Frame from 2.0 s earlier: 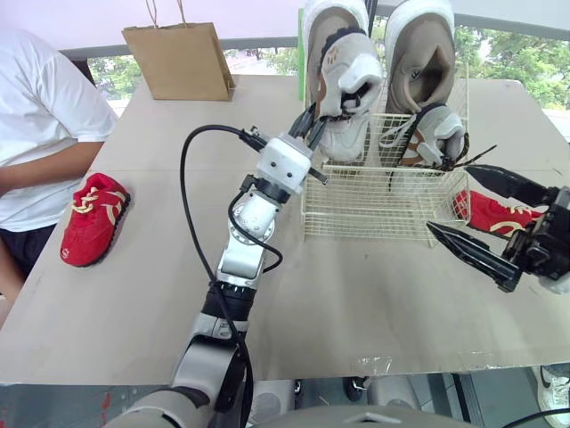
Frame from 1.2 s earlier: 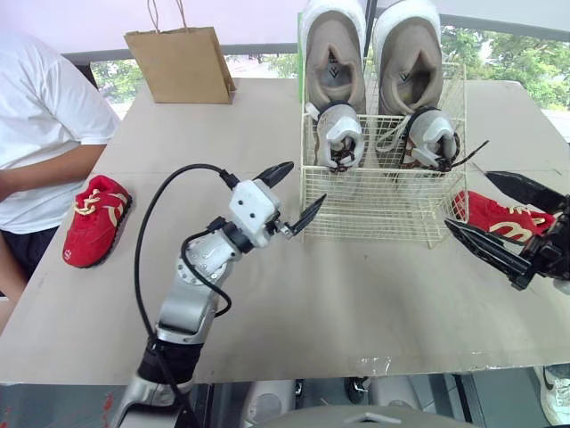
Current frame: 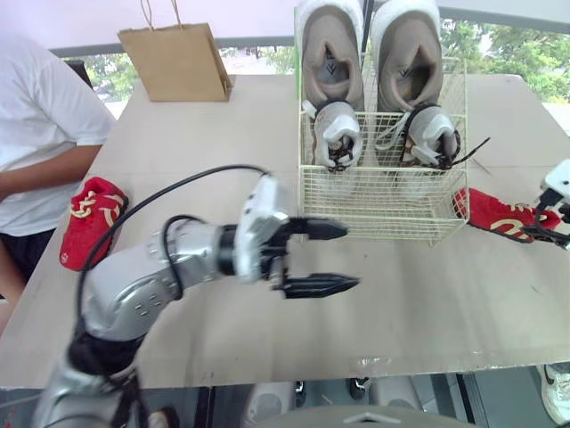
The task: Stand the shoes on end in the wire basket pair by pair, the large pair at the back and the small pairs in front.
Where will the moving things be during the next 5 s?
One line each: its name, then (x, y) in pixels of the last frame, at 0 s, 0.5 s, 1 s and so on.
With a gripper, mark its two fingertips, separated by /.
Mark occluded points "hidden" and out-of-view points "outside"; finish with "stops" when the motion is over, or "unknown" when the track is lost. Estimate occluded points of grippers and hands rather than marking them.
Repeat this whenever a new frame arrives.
small red sneaker: (503, 215) (499, 210) (518, 209) (511, 219) (485, 225) (442, 231) (386, 236) (365, 226) (386, 198) (396, 175) (423, 162)
left gripper: (348, 231)/(360, 281) (410, 242)/(436, 298) (444, 223)/(478, 277) (453, 194)/(488, 240) (391, 198)/(414, 223) (335, 206)/(347, 213) (326, 211)/(338, 217) (342, 216)/(354, 222) (360, 198)/(370, 203) (369, 174)/(377, 186) (349, 189)/(357, 214)
right gripper: (545, 218)/(520, 229) (533, 215)/(526, 227) outside outside outside (482, 171)/(489, 190) (415, 170)/(425, 188) (394, 149)/(400, 183) (419, 145)/(405, 197) (419, 171)/(396, 201) (438, 157)/(426, 165)

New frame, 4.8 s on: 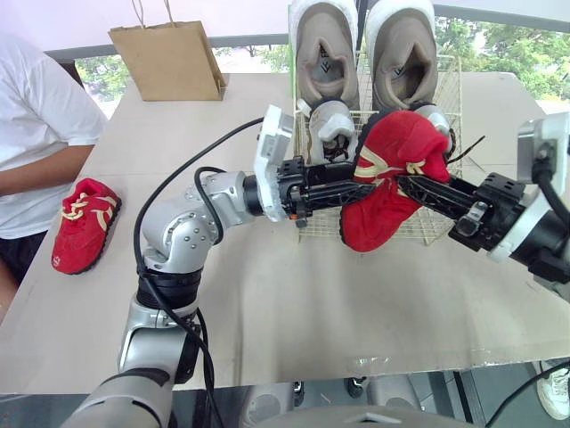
small red sneaker: (394, 178) (467, 136) (448, 158) (430, 179) (415, 191) stops
small red sneaker: (91, 223) (91, 223) (91, 223) (91, 223) (91, 223) (91, 223) (86, 225) (94, 223) (129, 212) (294, 152) (325, 152)
left gripper: (368, 169)/(376, 186) (322, 218)/(329, 256) (315, 221)/(323, 260) (309, 223)/(317, 264) (291, 215)/(304, 253) (191, 195)/(213, 212) (71, 201)/(94, 199) (87, 222)/(104, 219) (125, 210)/(139, 207) (283, 160)/(300, 157) (307, 156)/(325, 168)
right gripper: (407, 170)/(395, 178) (484, 138)/(474, 144) (468, 158)/(455, 169) (452, 179)/(436, 194) (450, 175)/(424, 208) (412, 149)/(384, 213) (343, 151)/(333, 226) (360, 169)/(351, 244) (377, 192)/(373, 268) (397, 160)/(381, 237) (427, 163)/(403, 236)

